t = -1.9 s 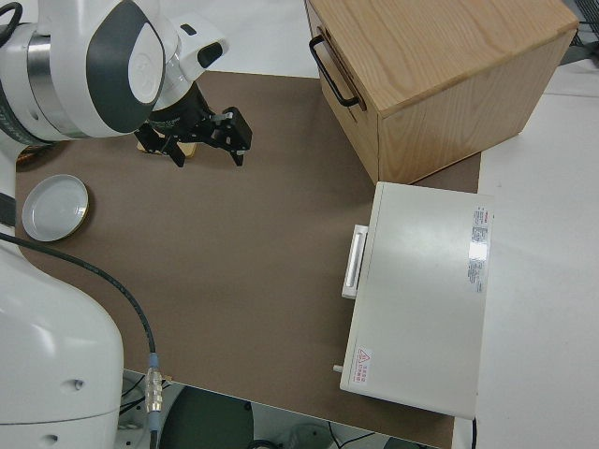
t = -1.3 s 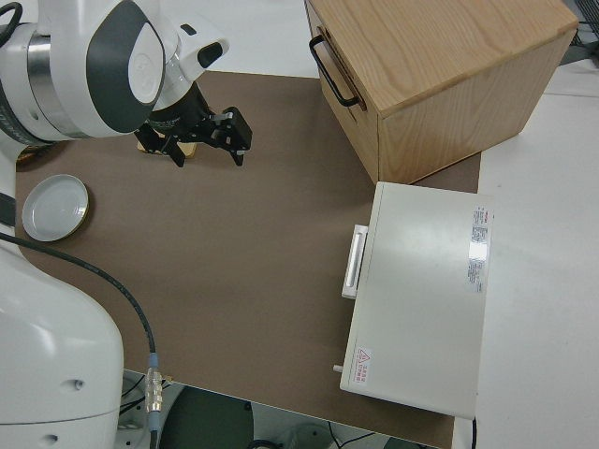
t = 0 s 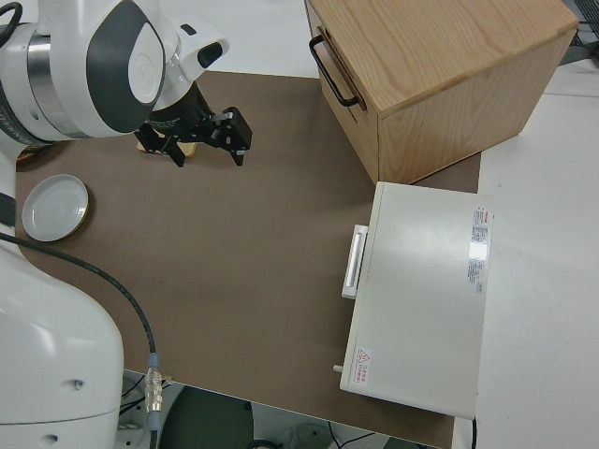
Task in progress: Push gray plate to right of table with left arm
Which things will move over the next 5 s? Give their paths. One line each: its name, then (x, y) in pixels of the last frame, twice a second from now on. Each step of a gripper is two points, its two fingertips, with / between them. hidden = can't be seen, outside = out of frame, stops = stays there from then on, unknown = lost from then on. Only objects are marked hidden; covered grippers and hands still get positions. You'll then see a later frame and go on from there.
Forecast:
gray plate: (55, 208) (55, 208) (55, 208) (55, 208) (55, 208) (57, 207) (59, 206) (62, 206) (82, 209) (106, 216) (133, 227)
left gripper: outside outside outside outside (45, 203)/(33, 214) (44, 202)/(34, 211) (43, 201)/(37, 207) (41, 199)/(39, 203) (59, 204)/(57, 209) (81, 216)/(79, 220) (108, 227)/(105, 234)

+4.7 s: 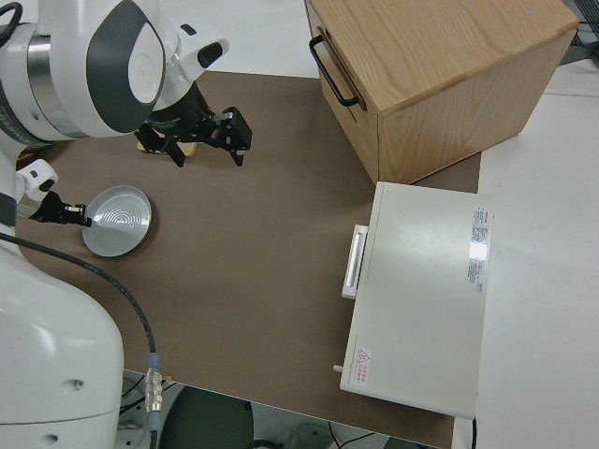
gray plate: (117, 221) (148, 232) (178, 243) (207, 254) (214, 257) (221, 260) (227, 263) stops
left gripper: (92, 222)/(90, 226) (122, 232)/(119, 240) (152, 242)/(149, 254) (181, 252)/(176, 268) (190, 256)/(175, 271) (198, 260)/(174, 275) (204, 260)/(170, 274) (188, 234)/(150, 248) (116, 185)/(74, 195) (70, 156)/(26, 164) outside

